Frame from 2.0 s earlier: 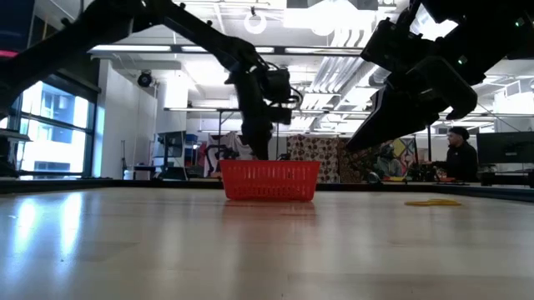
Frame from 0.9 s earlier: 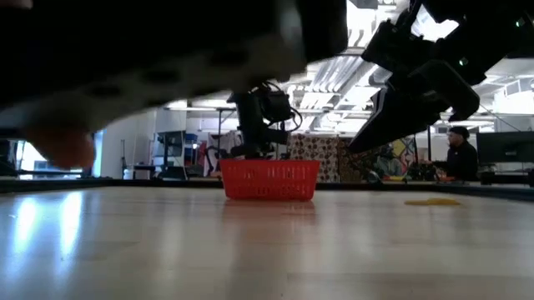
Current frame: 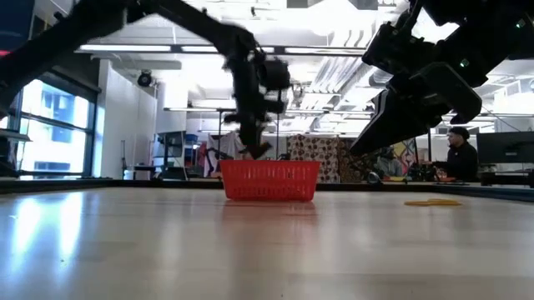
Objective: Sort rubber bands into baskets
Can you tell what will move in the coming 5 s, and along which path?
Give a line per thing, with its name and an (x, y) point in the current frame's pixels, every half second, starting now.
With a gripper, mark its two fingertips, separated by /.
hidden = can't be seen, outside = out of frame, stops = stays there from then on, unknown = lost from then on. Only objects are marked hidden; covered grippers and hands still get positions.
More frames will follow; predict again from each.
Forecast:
robot's left gripper: (254, 157)/(254, 157) (267, 86)/(267, 86) (219, 85)/(219, 85) (75, 69)/(75, 69) outside outside outside outside outside outside outside

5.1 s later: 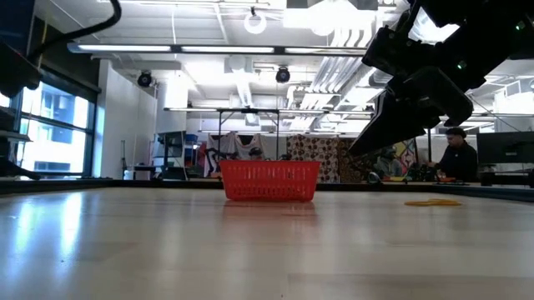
yellow rubber band: (433, 203) (433, 203) (433, 203) (433, 203) (433, 203) (433, 203) (433, 203) (451, 174) (465, 151) hidden hidden
robot's left gripper: outside outside outside (99, 58)/(99, 58) (206, 60)/(206, 60) (226, 64)/(226, 64) (232, 73)/(232, 73) (235, 58)/(235, 58) (234, 51)/(234, 51) stops
robot's right gripper: (350, 154)/(350, 154) (352, 156)/(352, 156) (353, 157)/(353, 157) (383, 173)/(383, 173) (442, 189)/(435, 185) (441, 191)/(434, 190) (447, 214)/(443, 212) (448, 170)/(448, 170) (490, 60)/(490, 60) outside outside

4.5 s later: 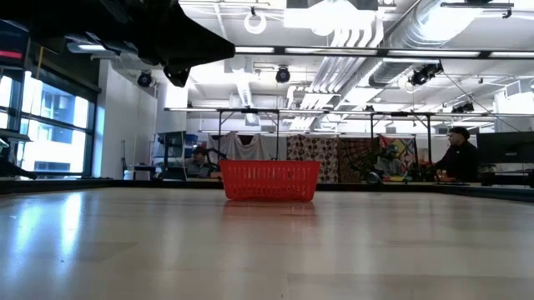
robot's left gripper: (234, 51)/(234, 51) (234, 51)/(234, 51) (235, 49)/(235, 49) (235, 50)/(235, 50) (235, 51)/(235, 51) (234, 52)/(234, 52) (235, 53)/(235, 53) (235, 54)/(235, 54) (235, 54)/(235, 54) (239, 51)/(239, 50) (249, 44)/(249, 44)
robot's right gripper: outside outside outside outside outside outside outside outside outside outside (443, 96)/(443, 97)

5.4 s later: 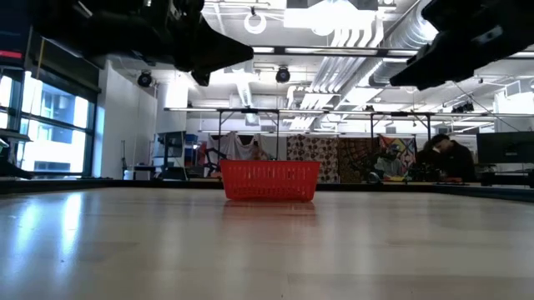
robot's left gripper: (253, 54)/(253, 54) (241, 39)/(241, 39) (206, 42)/(206, 42) (172, 48)/(172, 48) (150, 48)/(150, 48) (132, 51)/(132, 51) (134, 69)/(134, 69) (135, 72)/(135, 72) (136, 77)/(136, 77) stops
robot's right gripper: (393, 81)/(393, 81) (370, 65)/(370, 65) (373, 74)/(373, 74) (389, 78)/(389, 78) (404, 70)/(404, 70) (408, 74)/(408, 74) (404, 97)/(404, 97) (402, 113)/(402, 113) stops

